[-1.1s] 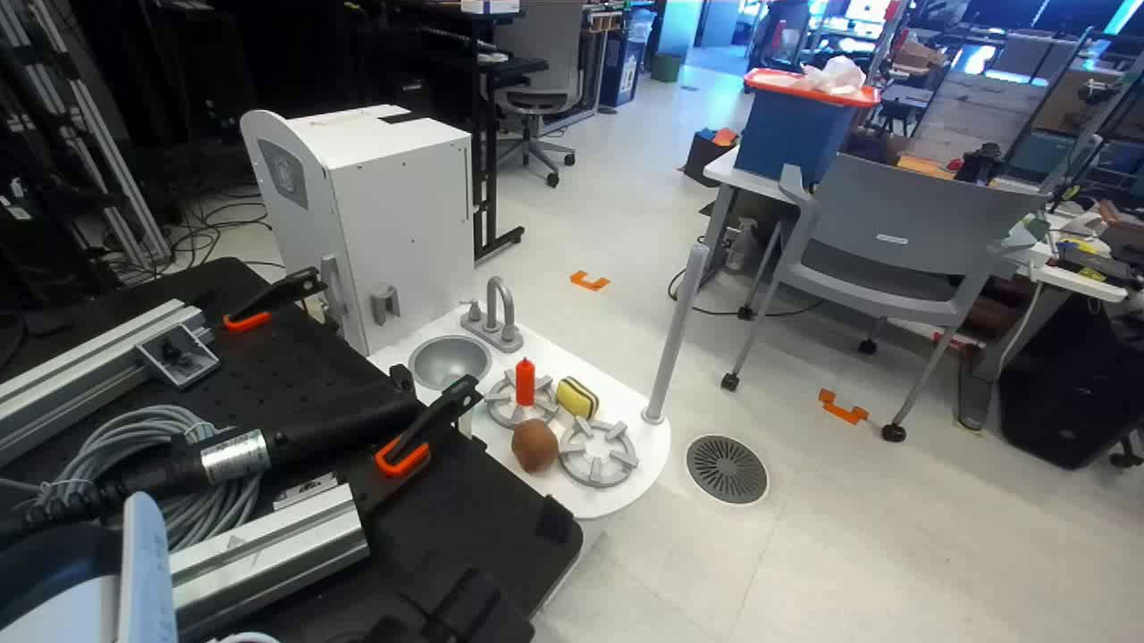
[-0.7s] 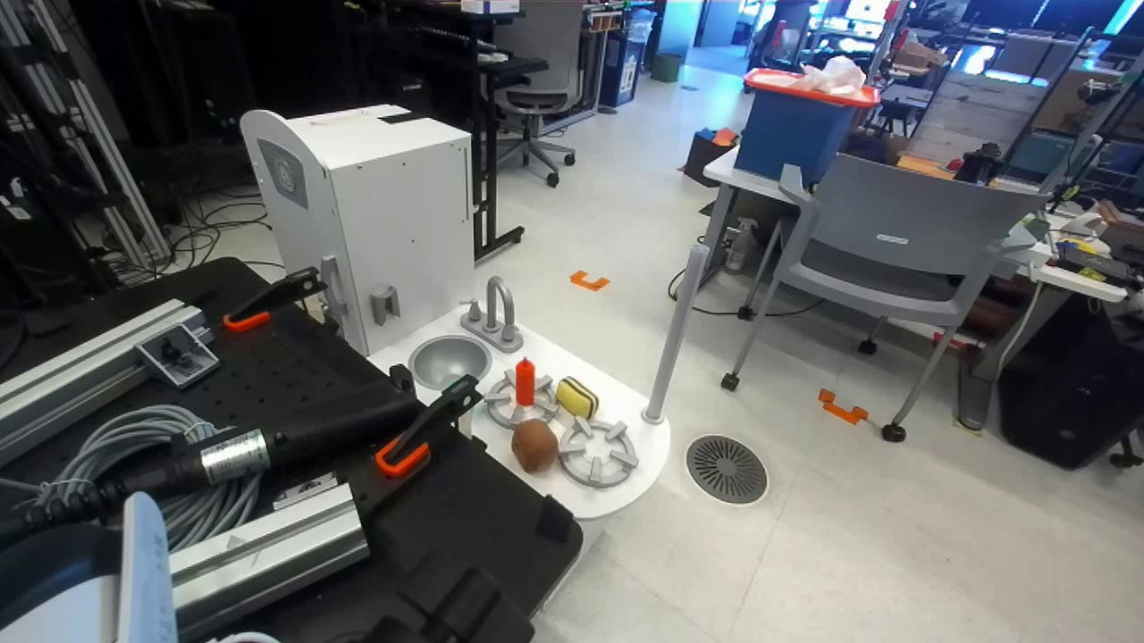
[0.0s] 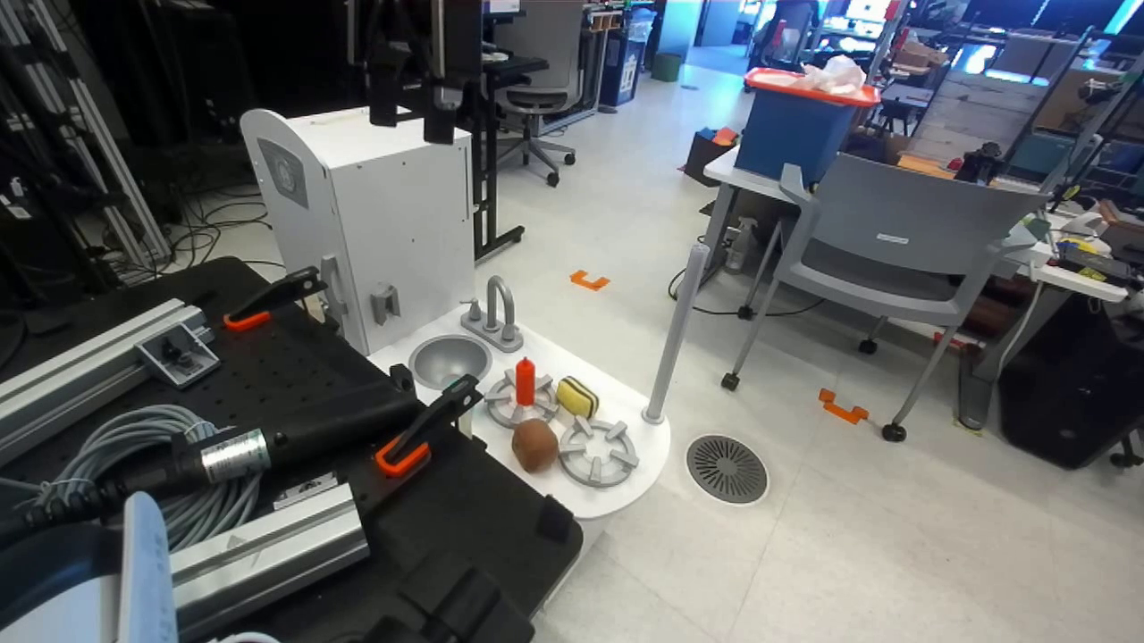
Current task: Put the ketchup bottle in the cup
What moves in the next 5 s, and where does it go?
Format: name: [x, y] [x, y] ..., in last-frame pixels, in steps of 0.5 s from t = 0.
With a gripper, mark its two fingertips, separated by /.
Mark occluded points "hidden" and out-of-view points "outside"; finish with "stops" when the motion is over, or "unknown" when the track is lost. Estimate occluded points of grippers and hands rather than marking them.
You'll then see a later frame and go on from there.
red ketchup bottle: [526, 382] [526, 382] [526, 382] [526, 382] [526, 382] [525, 382] [524, 381] [508, 375] [473, 364] [461, 361] [464, 365]
gripper: [439, 142]/[387, 127] [494, 236]/[456, 214] [523, 289]/[491, 264] [542, 344]/[512, 320] [547, 376]/[517, 353] [535, 386]/[505, 364] [528, 389]/[514, 380] [523, 378]/[511, 371] [492, 368]/[478, 360] [443, 366]/[428, 358] [451, 361]/[437, 354]

